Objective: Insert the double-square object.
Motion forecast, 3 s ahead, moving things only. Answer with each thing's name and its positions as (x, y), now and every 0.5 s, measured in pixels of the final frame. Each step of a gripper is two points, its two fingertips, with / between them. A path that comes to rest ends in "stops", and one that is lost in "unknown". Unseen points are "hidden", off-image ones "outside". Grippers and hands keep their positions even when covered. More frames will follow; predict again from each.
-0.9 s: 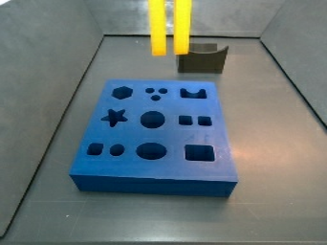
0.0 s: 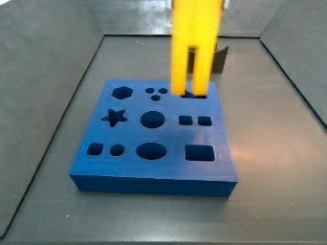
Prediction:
yellow double-square peg: (195, 36) (215, 55) (202, 66) (202, 74) (205, 78) (203, 92) (205, 106)
gripper: (211, 7)/(180, 8) (231, 33)/(201, 33) (218, 48)/(190, 47) (218, 56)/(190, 55) (221, 60)/(193, 58) (217, 77)/(192, 75) (219, 90)/(194, 89)

